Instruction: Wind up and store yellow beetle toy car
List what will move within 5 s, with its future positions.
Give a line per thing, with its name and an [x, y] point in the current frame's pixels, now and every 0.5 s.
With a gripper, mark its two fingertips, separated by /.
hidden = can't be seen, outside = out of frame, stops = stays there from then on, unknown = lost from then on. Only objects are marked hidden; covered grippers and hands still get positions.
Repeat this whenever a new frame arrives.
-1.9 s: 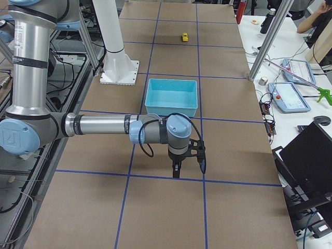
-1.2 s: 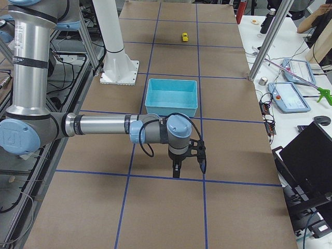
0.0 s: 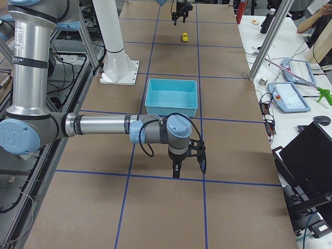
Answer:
robot's left gripper: [184, 24]/[176, 26] [184, 28]/[174, 30] [187, 28]/[178, 28] [191, 31]/[182, 31] [191, 33]/[182, 33] [192, 35]/[184, 36] [192, 37]/[183, 37] [191, 38]/[183, 38] stops

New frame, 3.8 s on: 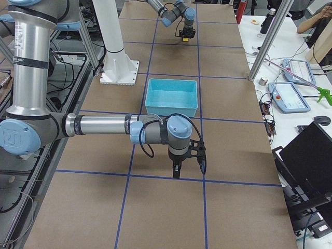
yellow beetle toy car: [185, 37] [185, 38] [185, 38] [185, 38] [180, 45] stops
robot's left gripper: [190, 38]/[183, 38] [188, 39]/[183, 39] [189, 38]/[184, 38] [188, 41]/[183, 41] [183, 48]/[177, 48] stops

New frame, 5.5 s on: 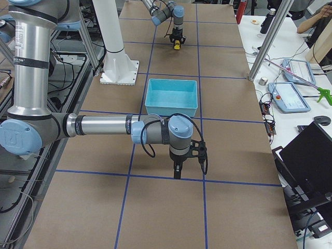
yellow beetle toy car: [177, 45] [177, 43] [177, 42] [176, 41] [176, 39] [176, 38] [175, 37] [175, 36] [175, 35] [176, 34] [173, 41]
robot's left gripper: [180, 47]/[175, 47] [180, 46]/[175, 45] [180, 45]/[175, 44] [180, 44]/[175, 43] [179, 42]/[174, 41] [180, 41]/[175, 40] [179, 40]/[174, 39] [179, 39]/[174, 38] [179, 38]/[174, 37] [179, 37]/[174, 36] [180, 35]/[175, 34]

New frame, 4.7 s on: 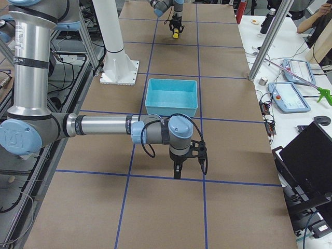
yellow beetle toy car: [176, 33] [171, 45] [167, 56] [162, 67] [156, 76] [154, 79] stops
robot's left gripper: [179, 36]/[174, 35] [180, 34]/[175, 33] [186, 27]/[177, 26] [191, 17]/[182, 18] [192, 12]/[184, 14] [191, 5]/[188, 9] outside/[187, 1] outside outside stops
robot's right gripper: [178, 158]/[177, 176] [178, 158]/[177, 176] [178, 158]/[177, 176] [178, 158]/[177, 176] [178, 158]/[177, 176] [178, 158]/[177, 176] [183, 152]/[183, 169] [189, 142]/[192, 158] [192, 121]/[198, 135] [193, 87]/[202, 97] [180, 70]/[191, 77]

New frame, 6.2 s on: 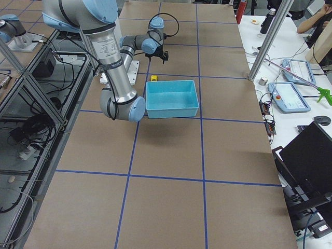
yellow beetle toy car: [154, 79] [154, 79] [154, 79] [154, 79] [154, 79] [154, 79] [154, 79] [160, 78] [171, 76] [183, 73] [180, 82]
robot's right gripper: [151, 62]/[163, 64] [148, 69]/[160, 70] [149, 72]/[160, 72] [150, 75]/[162, 74] [150, 77]/[162, 77] [150, 79]/[161, 78] [151, 79]/[160, 79] [154, 76]/[159, 76] [166, 63]/[172, 63] [179, 71]/[186, 70] [177, 87]/[184, 85]

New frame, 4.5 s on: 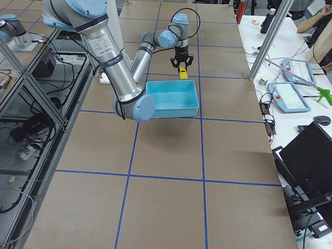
yellow beetle toy car: [183, 73] [180, 82] [177, 92] [174, 99] [172, 102] [171, 104] stops
robot's right gripper: [179, 72]/[186, 71] [177, 87]/[184, 86] [175, 95]/[181, 95] [170, 98]/[176, 98] [166, 99]/[172, 99] [161, 99]/[173, 99] [166, 94]/[179, 94] [185, 87]/[200, 88] [196, 99]/[208, 109] [190, 137]/[195, 155] [187, 149]/[191, 167]

